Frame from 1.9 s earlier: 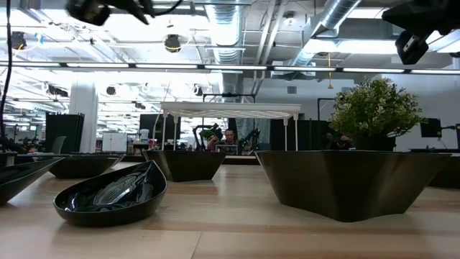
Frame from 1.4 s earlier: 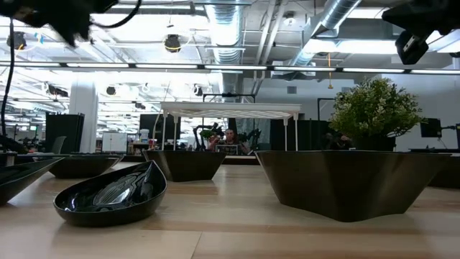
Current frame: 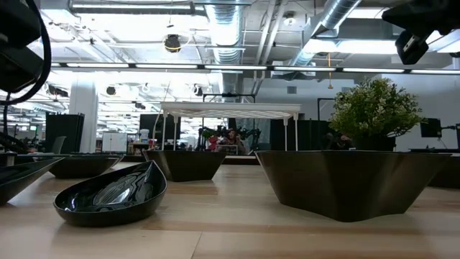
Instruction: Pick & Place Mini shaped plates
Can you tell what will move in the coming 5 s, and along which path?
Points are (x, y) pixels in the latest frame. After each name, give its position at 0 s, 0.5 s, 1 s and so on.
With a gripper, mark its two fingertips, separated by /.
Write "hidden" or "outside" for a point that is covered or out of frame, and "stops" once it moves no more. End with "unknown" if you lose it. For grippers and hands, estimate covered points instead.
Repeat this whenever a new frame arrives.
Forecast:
black teardrop mini plate: hidden hidden hidden hidden hidden hidden (106, 47) (141, 54) (176, 60) (196, 69) (194, 81)
robot's left gripper: outside outside outside outside outside outside (123, 91)/(123, 91) (177, 77)/(177, 76) (182, 70)/(182, 70) (195, 88)/(195, 88) (187, 101)/(188, 101)

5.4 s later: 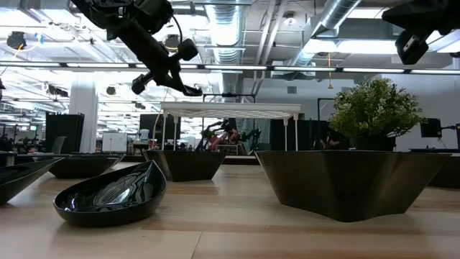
black teardrop mini plate: (193, 91) (192, 94) (193, 97) (192, 99) stops
robot's left gripper: (186, 101)/(186, 101) (186, 104)/(186, 104) (186, 106)/(187, 106) (184, 108)/(188, 105) (184, 108)/(190, 104) (180, 95)/(187, 90) (194, 72)/(198, 66) (168, 57)/(173, 47) (106, 43)/(116, 30) (2, 85)/(19, 71) outside

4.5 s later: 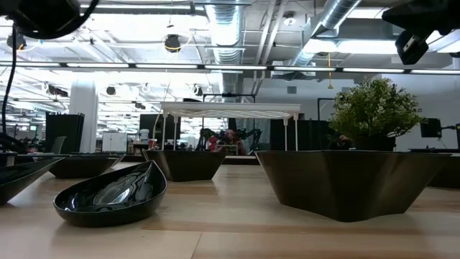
black teardrop mini plate: (10, 181) (10, 181) (10, 181) (10, 181) (10, 181) (10, 181) (10, 181) (14, 173) (19, 164) (84, 113) (165, 78)
robot's left gripper: (2, 85)/(19, 71) outside outside/(6, 181) (11, 184)/(29, 174) (20, 194)/(37, 185) (51, 192)/(64, 185) (41, 208)/(55, 201) (21, 232)/(36, 225) (36, 218)/(37, 217) (94, 160)/(95, 159) (181, 97)/(182, 97)

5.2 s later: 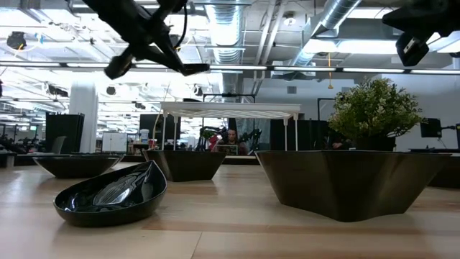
black teardrop mini plate: (195, 69) (199, 71) (204, 74) (194, 88) (193, 91) (194, 95) (193, 96) (192, 98) stops
robot's left gripper: (188, 88)/(188, 88) (197, 63)/(197, 63) (195, 78)/(195, 78) (185, 97)/(185, 97) (185, 99)/(185, 99) (184, 103)/(184, 103) (184, 104)/(184, 103) (183, 104)/(186, 103) (182, 102)/(186, 100) (193, 87)/(197, 83) (202, 66)/(207, 60)

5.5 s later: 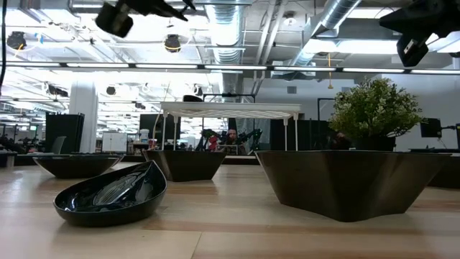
black teardrop mini plate: (111, 196) (111, 196) (111, 196) (111, 196) (111, 196) (108, 197) (105, 199) stops
robot's left gripper: (190, 41)/(196, 32) (143, 44)/(154, 32) (116, 102)/(135, 86) (135, 183)/(153, 172) (122, 201)/(139, 193) (150, 200)/(164, 194) (144, 214)/(159, 207) (134, 210)/(150, 202) (142, 207)/(156, 199) (140, 206)/(155, 197) (147, 213)/(161, 206)

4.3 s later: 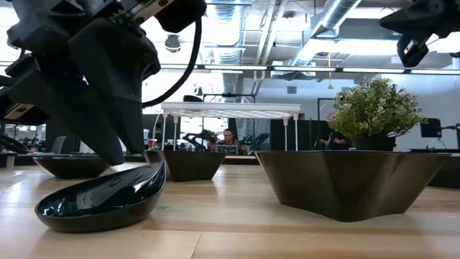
black teardrop mini plate: (103, 199) (103, 199) (111, 199) (122, 189) (151, 142) (200, 43) (230, 32) (206, 56) (194, 73) (191, 79) (188, 86)
robot's left gripper: (140, 206)/(155, 197) (146, 213)/(160, 206) (145, 220)/(159, 213) (153, 221)/(154, 221) (173, 169)/(174, 168) (213, 79)/(214, 78) (220, 46)/(220, 46) (194, 65)/(194, 65) (182, 82)/(182, 82) (185, 94)/(185, 94) (182, 93)/(182, 93)

